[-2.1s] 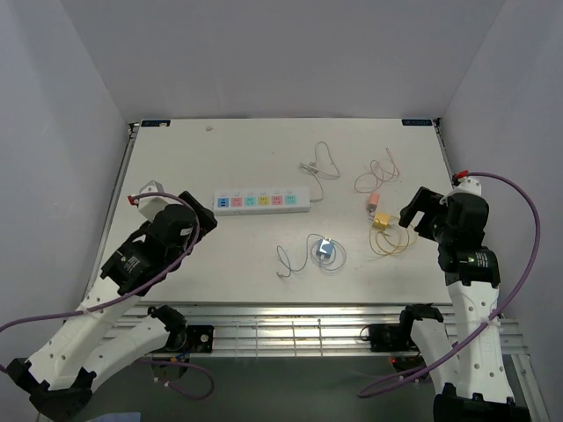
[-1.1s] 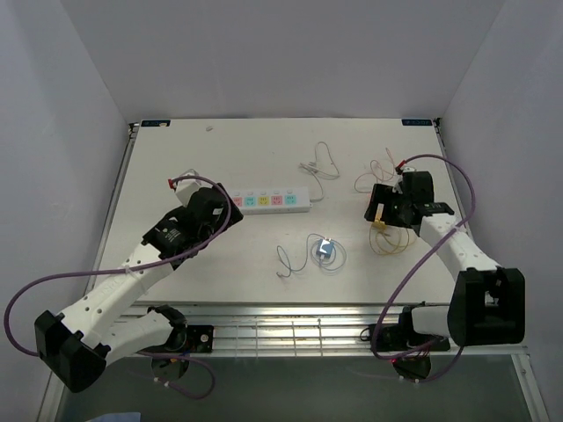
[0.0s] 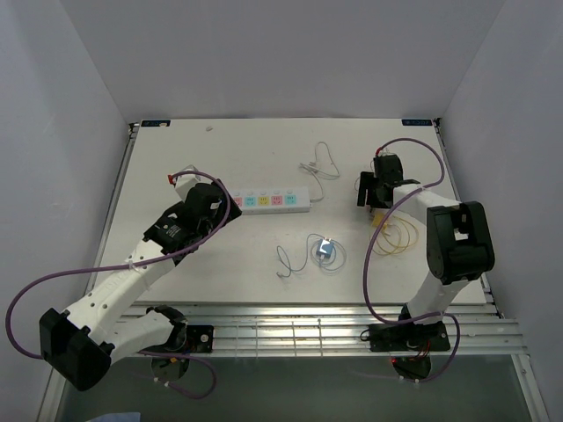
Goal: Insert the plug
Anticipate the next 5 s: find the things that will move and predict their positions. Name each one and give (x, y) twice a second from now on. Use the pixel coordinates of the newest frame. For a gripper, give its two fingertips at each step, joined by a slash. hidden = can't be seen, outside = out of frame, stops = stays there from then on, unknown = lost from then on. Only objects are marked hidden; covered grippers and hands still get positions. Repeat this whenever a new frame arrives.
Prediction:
pink charger plug: (373, 201) hidden hidden (336, 187) (310, 211) (307, 213) (312, 209) (317, 204) (319, 206) (313, 212) (313, 212)
robot's left gripper: (208, 219)/(234, 204) (207, 219)/(233, 204) (208, 220)/(234, 206) (243, 220)/(265, 218) (265, 228)/(280, 234) (262, 223)/(279, 225) (291, 223)/(307, 222) (308, 209)/(320, 206) (303, 206)/(317, 199) (299, 204)/(314, 196) (299, 211)/(317, 204)
robot's right gripper: (363, 202)/(384, 204) (370, 206)/(379, 207) (362, 199)/(370, 200) (326, 196)/(329, 194) (303, 223)/(303, 222) (307, 226)/(312, 222) (311, 212)/(318, 206) (316, 208)/(324, 203) (313, 211)/(321, 206) (307, 221)/(313, 215) (305, 219)/(311, 212)

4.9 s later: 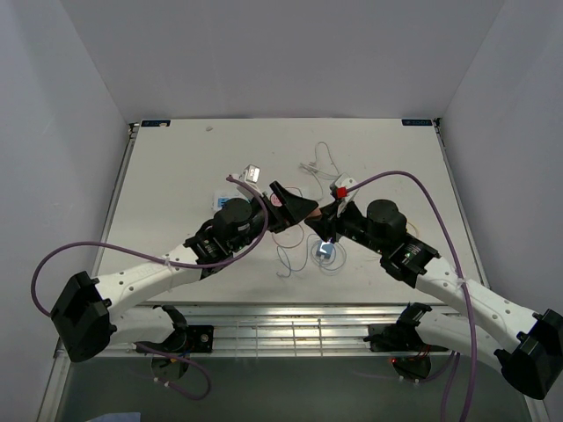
robot's left gripper: (299, 210)/(316, 203) (307, 210)/(323, 207) (308, 208)/(319, 206) (303, 204)/(316, 204) (265, 190)/(280, 188) (144, 127)/(161, 114) (190, 173)/(204, 167) (212, 180)/(226, 177) (219, 184)/(233, 183) (223, 186)/(236, 184) (224, 192)/(238, 191)
robot's right gripper: (305, 219)/(311, 212) (303, 218)/(309, 212) (304, 216)/(310, 210) (299, 226)/(316, 208) (311, 222)/(334, 205) (317, 217)/(342, 202) (324, 219)/(349, 206) (322, 218)/(348, 210) (303, 196)/(324, 191) (299, 194)/(311, 192) (300, 195)/(306, 194)

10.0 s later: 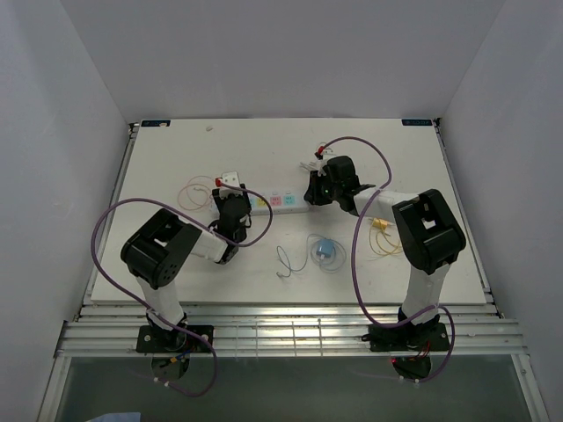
white power strip: (260, 202) (262, 205) (265, 206) (268, 205) (270, 204) (275, 201) (277, 200) (278, 200) (280, 200) (281, 203) (282, 206)
robot's left gripper: (227, 193)/(241, 190) (228, 200)/(242, 197) (232, 204)/(245, 201) (236, 203)/(249, 199) (235, 201)/(249, 197) (244, 195)/(258, 193) (245, 197)/(259, 194) (247, 197)/(260, 194) (248, 201)/(261, 197) stops
robot's right gripper: (305, 197)/(308, 196) (305, 197)/(309, 196) (308, 197)/(311, 197) (311, 196)/(314, 196) (313, 197)/(316, 197) (319, 196)/(322, 195) (320, 195)/(323, 195) (321, 195)/(324, 194) (322, 195)/(325, 195) (324, 198)/(326, 198) (324, 199)/(327, 199)

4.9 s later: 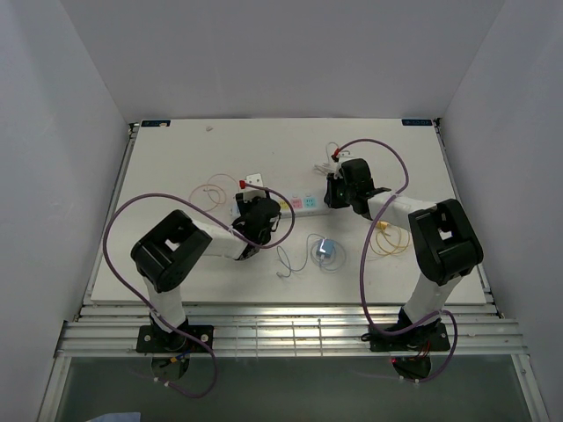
robot's left gripper: (249, 204)/(263, 201) (244, 209)/(268, 207) (239, 203)/(267, 201) (237, 192)/(268, 190) (213, 203)/(241, 198) (214, 221)/(242, 214) (222, 224)/(250, 218) (229, 222)/(257, 218) (231, 225)/(259, 222) stops
robot's right gripper: (324, 199)/(327, 199) (317, 203)/(319, 203) (316, 197)/(320, 196) (325, 176)/(340, 174) (353, 206)/(381, 206) (354, 229)/(380, 229) (366, 217)/(392, 227) (380, 199)/(395, 223) (381, 202)/(390, 227) (381, 201)/(388, 227) (379, 207)/(385, 230)

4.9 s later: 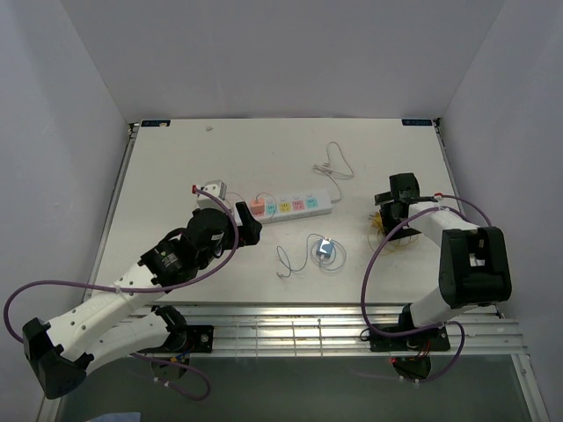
yellow charger plug: (381, 221) (380, 215) (380, 212) (368, 208) (365, 207) (365, 207) hidden hidden (329, 211) (321, 232) (319, 233)
robot's left gripper: (231, 227)/(259, 224) (231, 227)/(259, 224) (231, 227)/(259, 224) (235, 227)/(263, 225) (242, 229)/(269, 228) (245, 229)/(272, 228) (244, 228)/(271, 228) (248, 229)/(275, 229) (284, 231)/(304, 238) (300, 222)/(316, 225) (316, 223)/(316, 223)
robot's right gripper: (378, 206)/(385, 231) (381, 209)/(384, 220) (383, 206)/(387, 214) (375, 208)/(375, 208) (370, 203)/(371, 204) (365, 190)/(384, 201) (359, 203)/(375, 212) (347, 201)/(359, 204) (321, 224)/(327, 211) (315, 241)/(319, 227) (314, 240)/(319, 227)

